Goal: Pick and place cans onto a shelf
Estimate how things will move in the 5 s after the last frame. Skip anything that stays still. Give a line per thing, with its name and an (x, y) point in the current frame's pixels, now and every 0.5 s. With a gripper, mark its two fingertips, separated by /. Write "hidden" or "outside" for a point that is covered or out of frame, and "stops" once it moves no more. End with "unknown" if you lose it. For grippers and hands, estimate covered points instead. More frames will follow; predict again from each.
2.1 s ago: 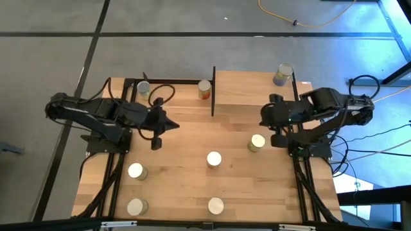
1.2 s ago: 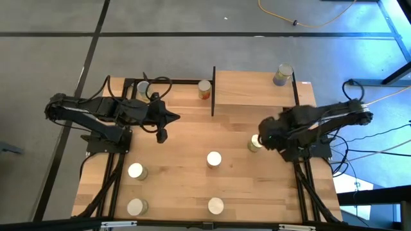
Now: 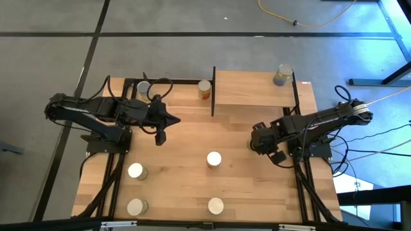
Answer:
green-labelled can: (256, 143) (256, 143) (254, 142) (254, 140) (255, 138) (257, 130) (262, 111) (267, 90) (260, 88) (258, 89) (258, 90)
robot's right gripper: (262, 150)/(259, 147) (261, 146)/(260, 142) (260, 146)/(259, 142) (257, 144)/(257, 144) (256, 143)/(256, 143) (258, 134)/(258, 134) (265, 113)/(265, 113) (268, 92)/(268, 92) (257, 90)/(257, 90) stops

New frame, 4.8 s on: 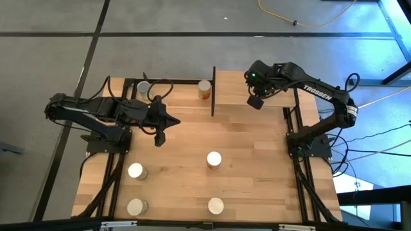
green-labelled can: (258, 90) (258, 90) (258, 90) (258, 90) (258, 90) (258, 90) (258, 90) hidden hidden hidden (263, 80)
robot's left gripper: (181, 122)/(181, 122) (181, 122)/(181, 122) (181, 122)/(181, 122) (181, 122)/(181, 122) (181, 122)/(181, 122) (181, 122)/(181, 122) (179, 115)/(179, 115) (178, 107)/(178, 107) (177, 99)/(177, 99) stops
robot's right gripper: (256, 91)/(256, 91) (256, 84)/(256, 84) (256, 86)/(256, 86) (255, 87)/(255, 87) (254, 88)/(255, 86) (252, 80)/(252, 80) (255, 107)/(255, 107) (256, 99)/(256, 99) (259, 86)/(259, 86) (253, 90)/(253, 90) (255, 81)/(255, 81)

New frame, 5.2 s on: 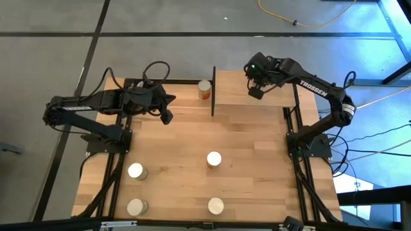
robot's left gripper: (176, 97)/(176, 97) (176, 97)/(176, 97) (176, 97)/(176, 97) (176, 97)/(176, 97) (174, 92)/(176, 94) (178, 83)/(180, 85) (154, 85)/(156, 85) (148, 87)/(150, 87) stops
robot's right gripper: (258, 78)/(258, 78) (254, 81)/(254, 81) (262, 73)/(262, 73) (252, 83)/(252, 83) (245, 76)/(245, 76) (246, 64)/(246, 64) (247, 66)/(247, 66) (248, 67)/(248, 67) (249, 69)/(249, 69) stops

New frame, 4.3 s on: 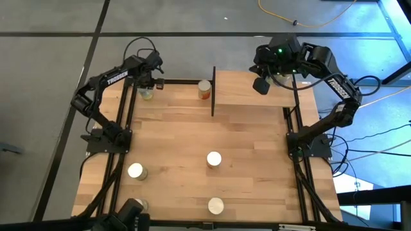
pale-labelled can: (145, 90) (145, 90) (145, 90) (145, 90) (147, 99) (159, 105) (177, 122) (192, 136) (196, 139) stops
robot's left gripper: (146, 88)/(149, 88) (148, 88)/(150, 88) (149, 88)/(151, 89) (148, 89)/(150, 89) (148, 95)/(148, 95) (166, 104)/(166, 104) (188, 122)/(188, 122) (193, 137)/(193, 138) (197, 139)/(198, 140) (193, 130)/(193, 132) (171, 105)/(172, 107)
robot's right gripper: (250, 70)/(250, 70) (250, 70)/(250, 70) (250, 70)/(250, 70) (250, 70)/(250, 70) (250, 70)/(250, 70) (250, 70)/(250, 70) (250, 70)/(250, 70) (250, 70)/(250, 70) (250, 71)/(250, 71) (245, 82)/(245, 82) (223, 110)/(223, 110)

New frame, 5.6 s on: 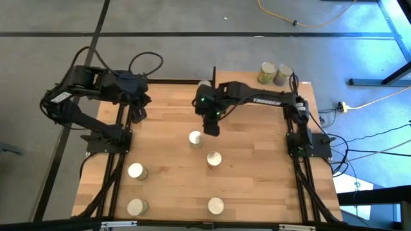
pale-labelled can: (196, 139) (196, 139) (196, 139) (196, 139) (197, 138) (199, 132) (202, 124) (209, 115) (224, 94) (231, 90) (233, 91)
robot's right gripper: (203, 128)/(203, 123) (196, 130)/(197, 125) (196, 132)/(198, 128) (197, 132)/(197, 130) (197, 130)/(197, 130) (200, 127)/(200, 127) (204, 119)/(204, 119) (211, 106)/(211, 106) (229, 86)/(229, 86) (235, 80)/(235, 80) (238, 84)/(238, 84)

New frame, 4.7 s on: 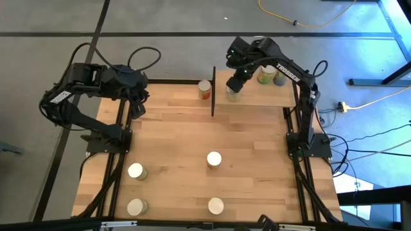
robot's right gripper: (237, 82)/(237, 82) (239, 82)/(239, 82) (237, 76)/(238, 75) (228, 93)/(228, 93) (229, 99)/(229, 98) (229, 92)/(229, 92) (219, 95)/(219, 95) (225, 83)/(225, 83) (232, 78)/(232, 78) (234, 82)/(234, 82) (238, 78)/(238, 77)

